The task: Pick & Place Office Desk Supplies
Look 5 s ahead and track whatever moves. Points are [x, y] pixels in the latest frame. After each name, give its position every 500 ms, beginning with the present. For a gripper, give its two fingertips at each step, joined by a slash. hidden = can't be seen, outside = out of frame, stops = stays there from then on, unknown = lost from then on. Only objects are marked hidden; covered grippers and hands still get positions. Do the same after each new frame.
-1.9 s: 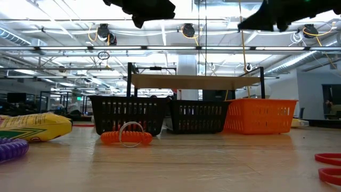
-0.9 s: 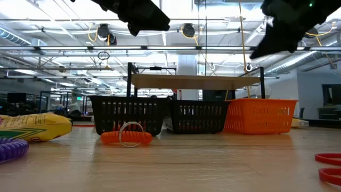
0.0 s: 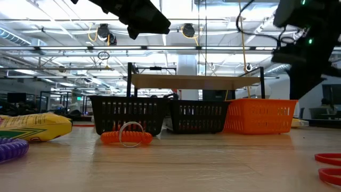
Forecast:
yellow crayon box: [296, 123] [296, 123] [296, 123] [296, 123] [291, 122] [279, 111] [257, 76] [245, 27] [241, 37] [240, 68] [250, 105]
robot's left gripper: [169, 30]/[170, 24] [168, 32]/[169, 26] [166, 35]/[167, 29] [166, 35]/[167, 29] [166, 35]/[167, 29] [166, 36]/[167, 30] [166, 35]/[167, 29] [171, 27]/[172, 22] [173, 21]/[174, 16] stops
robot's right gripper: [296, 98]/[296, 98] [295, 103]/[301, 103] [290, 105]/[304, 103] [288, 122]/[303, 122] [293, 123]/[298, 123] [295, 118]/[298, 119] [260, 79]/[261, 81] [249, 14]/[247, 19] [243, 47]/[242, 50] [248, 75]/[249, 78] [243, 69]/[248, 79]

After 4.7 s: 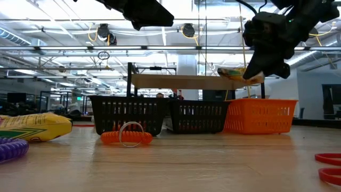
yellow crayon box: [241, 76] [257, 125] stops
robot's left gripper: [173, 22]/[174, 18] [173, 22]/[174, 18] outside outside [81, 40]/[83, 38] [89, 90]/[89, 93] [102, 108]/[102, 109] [102, 110]/[102, 110] [101, 111]/[102, 110] [103, 110]/[103, 111] [105, 119]/[104, 121]
robot's right gripper: [247, 75]/[249, 79] [231, 51]/[233, 64] outside outside outside outside outside stops

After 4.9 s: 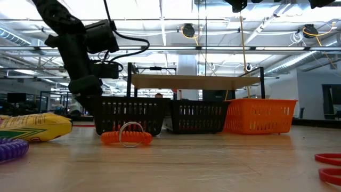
robot's left gripper: [103, 119]/[103, 121] [107, 115]/[107, 119] [107, 113]/[107, 119] [101, 110]/[95, 119] [114, 111]/[105, 119] [117, 110]/[108, 118] [116, 114]/[106, 122] [115, 125]/[109, 131] [111, 126]/[111, 126] [104, 100]/[104, 100] [122, 37]/[122, 37]

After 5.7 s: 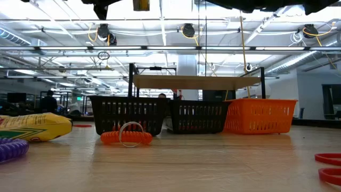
yellow crayon box: [141, 1] [155, 4] [174, 6] [182, 7] [184, 9] [185, 8] [185, 12] [187, 13] [196, 16] [219, 39] [241, 63]
robot's left gripper: outside [152, 6]/[152, 6] [169, 9]/[169, 9] [179, 8]/[179, 8] [181, 10]/[181, 10] [181, 8]/[181, 8] [181, 15]/[181, 15] [180, 19]/[180, 19] [181, 11]/[180, 5] [174, 37]/[177, 32] [176, 27]/[180, 22]
robot's right gripper: outside outside outside outside outside outside outside/[174, 2] [176, 3]/[176, 4] outside [204, 18]/[204, 19] [228, 59]/[229, 61]

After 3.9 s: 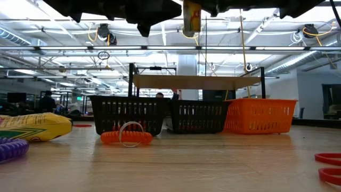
yellow crayon box: [192, 11] [214, 35] [237, 58] [239, 82] [230, 102] stops
robot's left gripper: [180, 10]/[180, 7] [175, 34]/[178, 28] [175, 32]/[179, 27] [177, 15]/[181, 8] [177, 15]/[181, 8] [181, 16]/[181, 8] [161, 8]/outside [134, 43]/[123, 32] [129, 79]/[111, 65] [132, 87]/[115, 71] [128, 119]/[114, 109]
robot's right gripper: outside [198, 16]/[198, 18] [224, 49]/[225, 51] [226, 76]/[227, 78] [222, 69]/[227, 78] [211, 9]/[210, 21] outside outside outside outside outside

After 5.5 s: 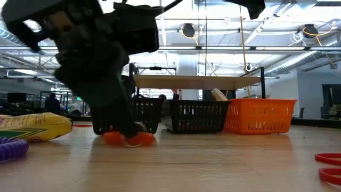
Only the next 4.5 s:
orange coil keychain: [128, 138] [188, 72] hidden hidden [130, 65] [125, 103] [121, 126] stops
robot's left gripper: [139, 135]/[134, 131] [185, 64]/[185, 64] outside outside [132, 47]/[132, 47] [130, 48]/[130, 47] [106, 54]/[104, 50] [36, 31]/[27, 22] [23, 75]/[8, 64] outside

